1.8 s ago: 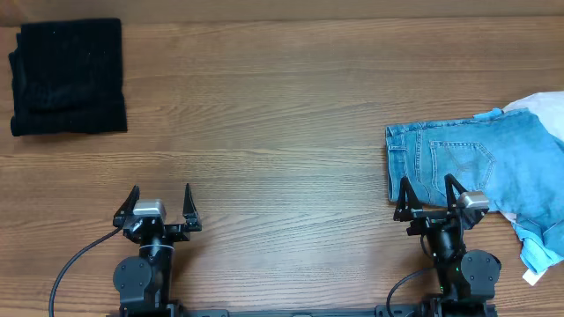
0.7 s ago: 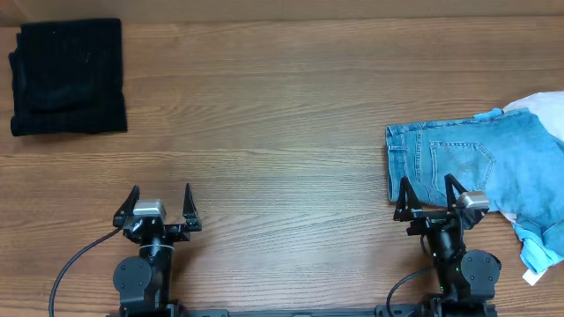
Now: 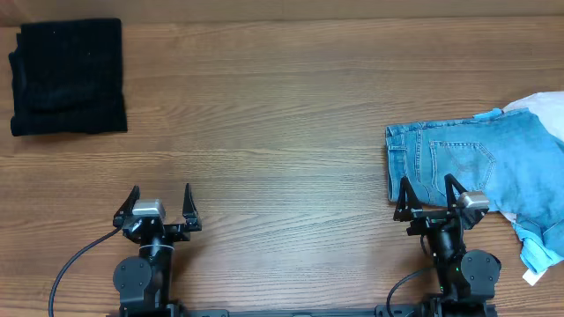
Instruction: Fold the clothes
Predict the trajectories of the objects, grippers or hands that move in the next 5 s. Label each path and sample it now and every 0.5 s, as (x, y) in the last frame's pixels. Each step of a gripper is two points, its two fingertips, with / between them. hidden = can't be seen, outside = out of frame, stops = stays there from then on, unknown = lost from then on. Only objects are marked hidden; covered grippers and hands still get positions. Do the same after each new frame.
blue denim jeans: (492, 169) (492, 169) (492, 169) (492, 169) (492, 169) (492, 169) (492, 169) (492, 169) (489, 169) (481, 169) (426, 189)
robot's right gripper: (404, 178)/(447, 177) (363, 216)/(390, 184) (378, 159)/(416, 141) (388, 140)/(430, 140) (368, 160)/(410, 157) (371, 169)/(411, 168) (374, 171)/(414, 170) (381, 170)/(420, 171) (395, 169)/(427, 173) (403, 171)/(407, 171) (293, 156)/(296, 157)

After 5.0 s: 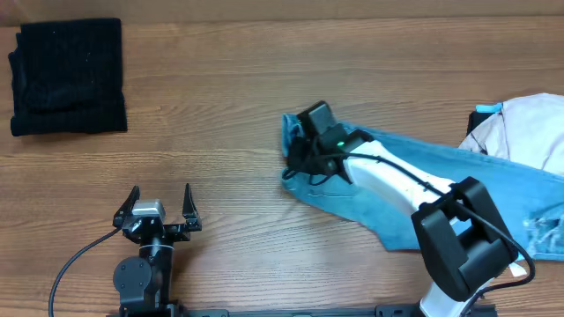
blue denim jeans: (426, 189) (376, 188) (313, 188) (307, 188) (305, 188) (304, 188) (304, 189) (291, 178) (258, 153) (241, 144) (241, 143)
robot's left gripper: (140, 187)/(187, 185) (140, 187)/(187, 185) (140, 187)/(187, 185) (140, 187)/(187, 184) (176, 183)/(213, 190) (154, 151)/(191, 141) (153, 156)/(186, 149) (183, 166)/(184, 165) (120, 174)/(120, 173) (110, 177)/(118, 168) (110, 142)/(124, 130)
robot's right gripper: (293, 156)/(296, 157) (234, 150)/(237, 150) (200, 153)/(228, 159) (332, 133)/(368, 151) (356, 150)/(396, 167) (354, 151)/(393, 168) (353, 148)/(392, 165) (353, 148)/(392, 165) (354, 150)/(394, 166) (359, 121)/(398, 133) (353, 134)/(389, 137)

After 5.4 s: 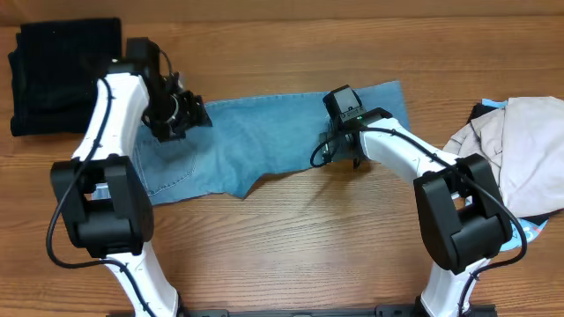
blue denim jeans: (243, 142) (244, 143) (244, 144) (244, 144) (243, 144) (242, 144) (248, 147) (261, 151) (255, 151) (244, 152) (246, 153)
robot's left gripper: (186, 135)/(210, 124) (198, 164)/(222, 154) (198, 165)/(224, 156) (197, 165)/(227, 156) (196, 165)/(230, 155) (196, 165)/(231, 154) (198, 163)/(232, 156) (204, 160)/(237, 153) stops
robot's right gripper: (337, 148)/(370, 142) (366, 144)/(369, 143) (370, 148)/(371, 148) (360, 119)/(398, 124) (389, 118)/(421, 129) (395, 128)/(399, 130) (417, 146)/(417, 146) (429, 150)/(430, 151) (413, 136)/(413, 137) (376, 141)/(377, 141) (415, 136)/(416, 136)

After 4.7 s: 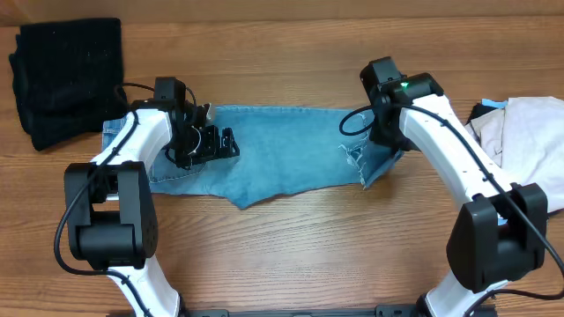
blue denim jeans: (249, 152) (243, 153) (237, 155) (239, 155) (240, 156) (236, 157) (231, 158) (227, 162) stops
robot's left gripper: (204, 160)/(237, 153) (204, 161)/(237, 154) (201, 170)/(235, 162) (220, 168)/(250, 160) (220, 168)/(250, 160) (220, 170)/(250, 162) (220, 170)/(250, 162) (204, 181)/(237, 170) (182, 190)/(216, 177) stops
robot's right gripper: (405, 140)/(406, 141) (395, 135)/(396, 135) (337, 146)/(338, 146) (369, 144)/(370, 144) (374, 150)/(375, 150) (350, 154)/(351, 154) (274, 180)/(312, 172) (292, 165)/(298, 165) (285, 167)/(290, 167) (324, 136)/(329, 137) (362, 132)/(394, 138)

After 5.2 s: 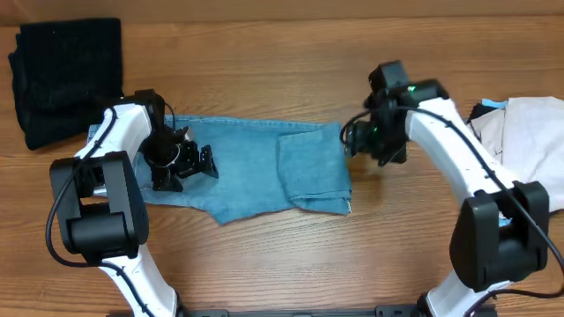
blue denim jeans: (225, 166) (225, 166) (250, 162) (276, 159) (283, 157) (264, 157) (265, 158) (265, 158) (266, 164) stops
robot's left gripper: (183, 189)/(217, 176) (183, 189)/(217, 176) (183, 189)/(217, 176) (207, 182)/(235, 172) (215, 171)/(245, 164) (215, 172)/(245, 165) (214, 171)/(244, 165) (213, 171)/(244, 165) (212, 171)/(243, 165) (210, 172)/(241, 166) (195, 161)/(227, 155)
robot's right gripper: (349, 154)/(379, 157) (321, 183)/(345, 188) (330, 181)/(331, 182) (403, 168)/(405, 169) (349, 153)/(351, 153) (304, 172)/(315, 172) (298, 124)/(313, 126) (298, 156)/(301, 156) (296, 135)/(305, 137) (294, 137)/(301, 138) (332, 120)/(374, 126)

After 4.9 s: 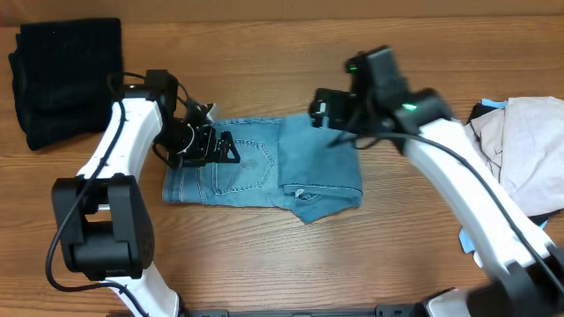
blue denim jeans: (266, 164) (266, 164) (266, 164) (265, 164) (256, 166) (248, 169) (264, 169) (285, 168) (305, 167) (305, 164) (304, 163)
robot's left gripper: (205, 163)/(238, 159) (145, 162)/(174, 145) (156, 170)/(184, 156) (168, 169)/(192, 153) (206, 161)/(207, 161) (177, 161)/(178, 161) (162, 138)/(163, 138) (244, 143)/(245, 143) (297, 132)/(302, 132) (306, 130)/(338, 133) (215, 106)/(261, 96)
robot's right gripper: (317, 113)/(358, 118) (341, 151)/(382, 157) (339, 166)/(379, 171) (338, 164)/(378, 170) (338, 163)/(378, 169) (340, 162)/(379, 168) (340, 158)/(380, 164) (355, 166)/(394, 173) (353, 167)/(391, 175) (355, 167)/(392, 178) (395, 140)/(395, 140)

